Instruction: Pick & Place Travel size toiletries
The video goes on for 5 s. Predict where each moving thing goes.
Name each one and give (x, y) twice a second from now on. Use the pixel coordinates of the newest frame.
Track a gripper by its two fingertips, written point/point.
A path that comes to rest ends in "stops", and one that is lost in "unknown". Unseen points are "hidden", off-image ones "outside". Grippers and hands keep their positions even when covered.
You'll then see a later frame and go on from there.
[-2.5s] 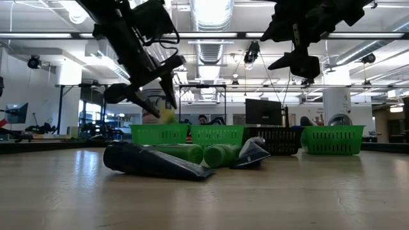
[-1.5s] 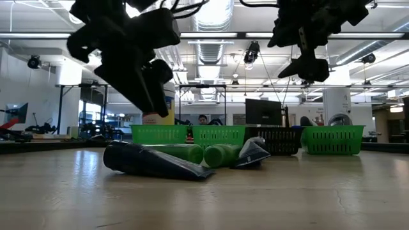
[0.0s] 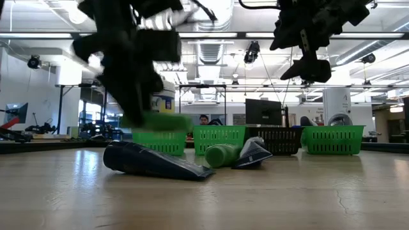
green travel bottle: (157, 122) (171, 72) (171, 99) (170, 120) hidden hidden hidden hidden hidden hidden hidden
green travel bottle: (223, 155) (223, 155) (223, 155) (223, 155) (223, 155) (223, 155) (223, 155) (222, 156) (196, 153) (191, 112) (177, 93)
robot's left gripper: (147, 128)/(140, 126) (161, 79)/(173, 72) (163, 102)/(176, 96) (161, 125)/(174, 121) (153, 127)/(171, 122) (171, 105)/(191, 92) (189, 126)/(215, 121) (209, 146)/(241, 141) (183, 156)/(212, 159) (191, 131)/(208, 131) (164, 82)/(176, 83)
robot's right gripper: (271, 51)/(281, 79) (271, 49)/(279, 79) (270, 53)/(276, 80) (272, 56)/(278, 80) (277, 61)/(285, 88) (279, 60)/(287, 86) (310, 53)/(315, 81) (317, 47)/(320, 74) (317, 48)/(321, 76) (316, 50)/(320, 76) (310, 50)/(315, 75)

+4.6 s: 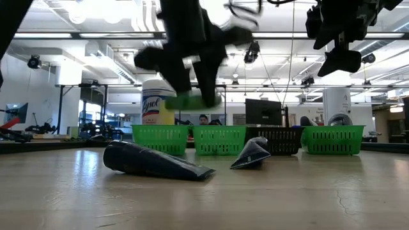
green travel bottle: (192, 102) (173, 91) (168, 110) (164, 125) hidden hidden hidden hidden hidden hidden hidden
dark navy tube: (155, 161) (155, 161) (155, 161) (155, 161) (155, 161) (155, 161) (155, 161) (155, 161) (155, 161) (173, 127) (213, 75)
robot's left gripper: (191, 109)/(207, 108) (169, 92)/(181, 93) (161, 127)/(175, 126) (157, 126)/(174, 126) (177, 100)/(197, 98) (161, 85)/(137, 71) (142, 138)/(118, 136) (144, 153)/(122, 155) (135, 162)/(115, 165) (136, 158)/(126, 158) (203, 66)/(207, 63)
robot's right gripper: (316, 50)/(320, 75) (309, 48)/(313, 74) (301, 52)/(309, 76) (298, 51)/(306, 74) (299, 51)/(306, 74) (306, 56)/(313, 79) (306, 55)/(313, 80) (305, 57)/(312, 80) (303, 68)/(311, 88) (299, 58)/(308, 84) (279, 21)/(287, 59)

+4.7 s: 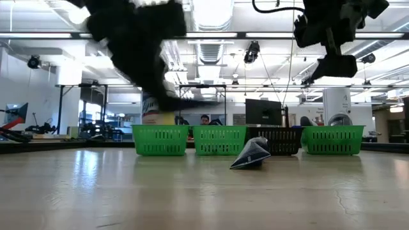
dark navy tube: (185, 104) (232, 56) (239, 58) (242, 62) (244, 60) (246, 61) (255, 74) (266, 100) (264, 116) (265, 123) (265, 125)
robot's left gripper: (170, 112)/(167, 109) (215, 64)/(220, 61) (220, 66)/(224, 63) (223, 74)/(228, 72) (226, 69)/(231, 67) (226, 69)/(231, 67) (205, 74)/(216, 67) (191, 66)/(204, 57) (181, 65)/(194, 56) stops
robot's right gripper: (303, 49)/(312, 79) (266, 19)/(273, 55) (257, 34)/(265, 60) (256, 38)/(263, 58) (257, 46)/(260, 55) (258, 52)/(258, 52) (270, 62)/(270, 62) (267, 89)/(267, 89) (263, 105)/(263, 105) (265, 109)/(265, 109) (266, 114)/(266, 114)

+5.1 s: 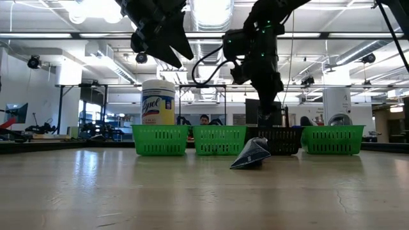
robot's left gripper: (179, 66)/(191, 58) (179, 66)/(191, 59) (179, 66)/(191, 59) (179, 67)/(191, 59) (178, 67)/(190, 59) (203, 75)/(216, 58) (238, 125)/(258, 116) (249, 159)/(268, 154) (253, 107)/(264, 96) (261, 118)/(261, 117) (259, 144)/(260, 144)
robot's right gripper: (266, 113)/(266, 113) (265, 114)/(265, 114) (264, 113)/(266, 115) (260, 109)/(264, 111) (260, 80)/(265, 85) (307, 74)/(311, 81) (355, 73)/(357, 82) (361, 77)/(362, 86) (359, 81)/(359, 89) (354, 83)/(355, 87) (353, 83)/(353, 88)

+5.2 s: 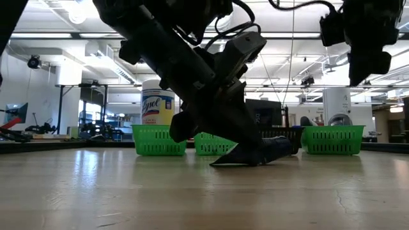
dark blue printed tube: (255, 152) (255, 152) (255, 152) (255, 152) (255, 152) (255, 152) (254, 143) (247, 111) (271, 113) (316, 146) (334, 159)
robot's left gripper: (257, 146)/(258, 146) (235, 124)/(239, 120) (185, 146)/(194, 142) (157, 145)/(160, 144) (132, 133)/(132, 133) (128, 135)/(127, 134) (123, 115)/(128, 110) (137, 67)/(142, 49) (177, 62)/(174, 65) (178, 81)/(168, 81) (237, 126)/(219, 153)
robot's right gripper: (353, 80)/(354, 86) (341, 79)/(333, 93) (304, 99)/(285, 109) (288, 130)/(264, 134) (281, 139)/(260, 141) (283, 149)/(267, 150) (280, 149)/(272, 150) (265, 95)/(261, 100) (263, 49)/(260, 55) (344, 84)/(327, 94) (352, 75)/(332, 95)

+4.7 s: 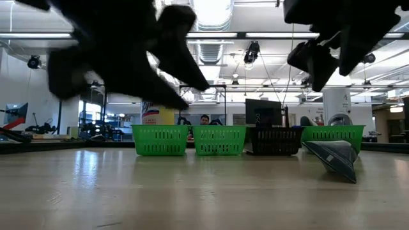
dark blue printed tube: (334, 159) (334, 159) (334, 159) (334, 159) (330, 153) (302, 114) (262, 55) (262, 58) (260, 61) (258, 65) (255, 68)
robot's left gripper: (205, 88)/(188, 104) (243, 122)/(227, 149) (204, 104)/(198, 115) (194, 109)/(188, 119) (193, 110)/(188, 120) (176, 104)/(173, 109) (163, 80)/(169, 81) (187, 68)/(198, 49) (211, 61)/(219, 45) (218, 60)/(227, 43) (223, 60)/(232, 43)
robot's right gripper: (343, 78)/(318, 92) (378, 79)/(350, 99) (384, 126)/(338, 121) (383, 145)/(327, 134) (354, 176)/(316, 161) (302, 132)/(301, 131) (251, 63)/(252, 64) (252, 65)/(252, 66) (253, 74)/(253, 75) (251, 76)/(252, 76) (248, 75)/(249, 75)

